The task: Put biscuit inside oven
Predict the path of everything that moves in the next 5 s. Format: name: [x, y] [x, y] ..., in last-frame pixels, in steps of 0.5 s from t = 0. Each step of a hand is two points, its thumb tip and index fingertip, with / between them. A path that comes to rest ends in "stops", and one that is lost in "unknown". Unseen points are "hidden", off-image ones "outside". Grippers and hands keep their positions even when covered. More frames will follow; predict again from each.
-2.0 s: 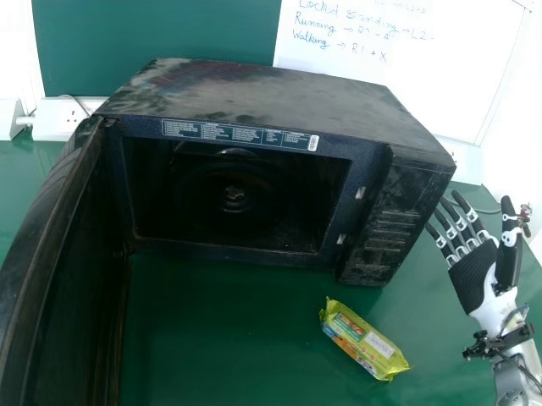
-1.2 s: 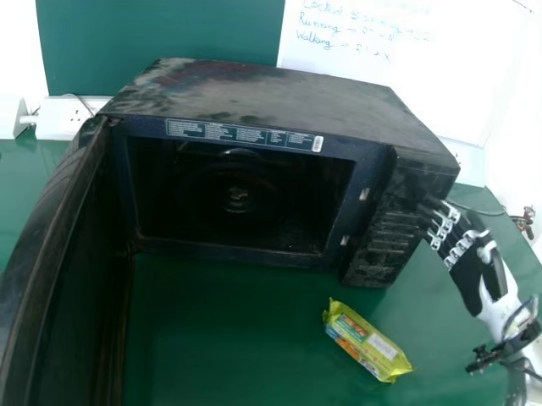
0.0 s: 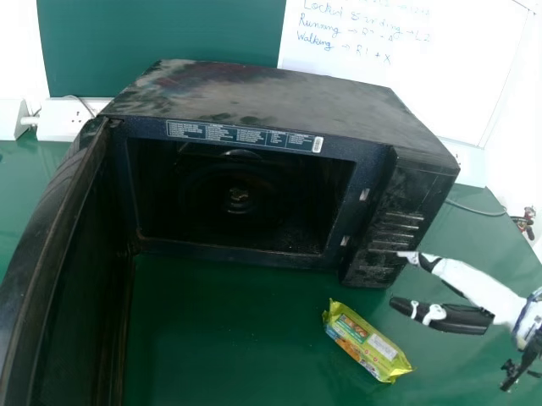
right robot hand: [391, 301]/[383, 253] [373, 332]/[369, 277] [367, 348]/[371, 295] [366, 351]/[375, 302] [360, 360]/[371, 311] [357, 359]/[372, 311] [355, 358]/[373, 311] [349, 360]/[366, 312] [343, 362]/[360, 314] [342, 366]/[362, 318] [349, 366]/[368, 320]

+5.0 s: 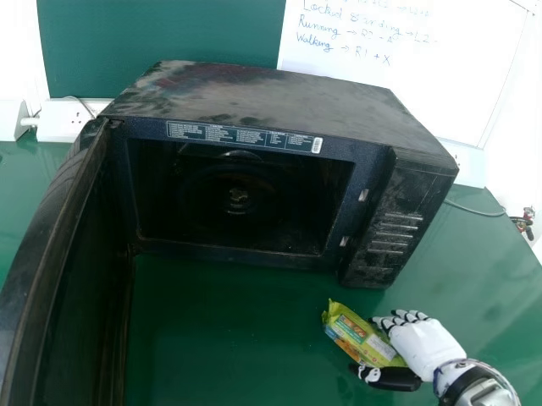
yellow-green biscuit packet: [366, 341] [366, 340] [364, 340] [363, 339] [368, 332] [368, 332] [362, 326] [352, 304] [333, 295] [290, 278] [271, 260]
right robot hand: [349, 366]/[368, 320] [349, 355]/[371, 308] [345, 355]/[368, 310] [343, 353]/[366, 313] [351, 344]/[372, 316] [351, 343]/[373, 316] [346, 337]/[369, 309] [337, 321]/[362, 288] [319, 311]/[344, 276] [278, 297]/[300, 258] [258, 278]/[278, 241]

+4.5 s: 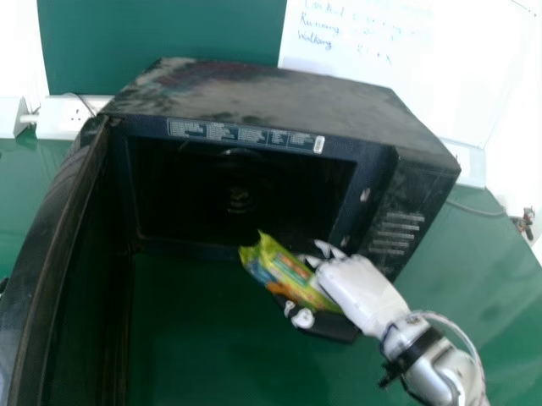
yellow-green biscuit packet: [290, 278] [271, 260] [252, 241] [236, 223] [235, 207] [246, 194] [259, 189] [262, 186] [255, 185] [255, 185] [251, 192]
right robot hand: [278, 297]/[300, 258] [258, 278]/[278, 241] [238, 259]/[257, 224] [222, 241]/[240, 207] [220, 223]/[241, 192] [228, 208]/[252, 181] [241, 200]/[268, 178] [243, 197]/[270, 175] [236, 195]/[264, 173] stops

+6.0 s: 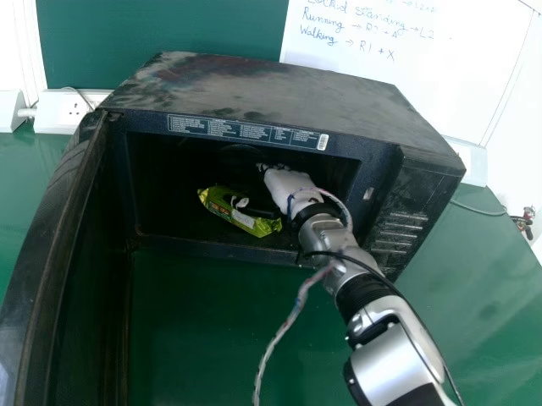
yellow-green biscuit packet: [240, 211] [246, 212] [255, 215] [264, 218] [263, 219] [261, 217] [256, 217] stops
black microwave door: [75, 290] [79, 290] [85, 289] [92, 290] [92, 291] [90, 291] [86, 292] [85, 293] [85, 293] [85, 293] [95, 295]
left robot hand: outside outside outside [0, 404]/[41, 310] [0, 404]/[40, 311] [0, 404]/[37, 312] [0, 404]/[33, 312] [0, 404]/[32, 309] [0, 404]/[33, 304] [0, 404]/[36, 300] [9, 404]/[52, 312]
right robot hand: [224, 196]/[255, 166] [239, 186]/[271, 156] [253, 179]/[286, 151] [265, 194]/[293, 159] [278, 214]/[295, 168] [297, 223]/[312, 175] [340, 230]/[347, 180] [426, 219]/[394, 182] [524, 200]/[439, 183] [540, 218]/[472, 189] [540, 214]/[475, 188]

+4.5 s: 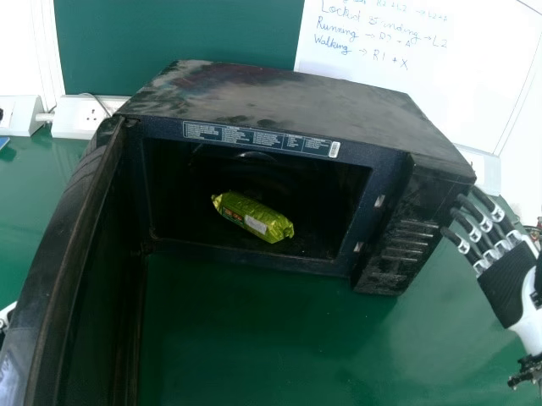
black microwave door: [85, 293] [95, 295] [109, 298] [141, 300] [166, 298] [193, 289] [222, 274] [246, 255] [259, 235] [262, 218] [258, 206]
left robot hand: [0, 404]/[36, 300] [9, 404]/[52, 312] [23, 404]/[73, 321] [52, 404]/[113, 325] [81, 404]/[142, 326] [106, 404]/[164, 318] [134, 393]/[190, 304] [159, 368]/[219, 285] [183, 323]/[241, 258] [222, 275]/[275, 237] [252, 257]/[294, 240]
right robot hand: [540, 218]/[472, 189] [540, 214]/[475, 188] [540, 211]/[477, 188] [540, 203]/[478, 187] [540, 186]/[476, 184] [540, 186]/[474, 184] [540, 188]/[473, 185] [540, 188]/[472, 186] [540, 190]/[471, 187] stops

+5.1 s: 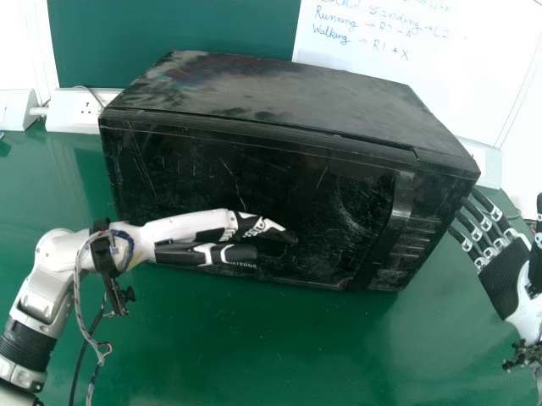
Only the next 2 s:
left robot hand: [257, 253]/[297, 240] [257, 255]/[296, 240] [190, 305]/[227, 263] [123, 355]/[158, 286] [55, 404]/[90, 310]
right robot hand: [540, 194]/[471, 189] [538, 195]/[470, 189] [531, 195]/[473, 189] [525, 195]/[475, 188] [518, 195]/[478, 188]

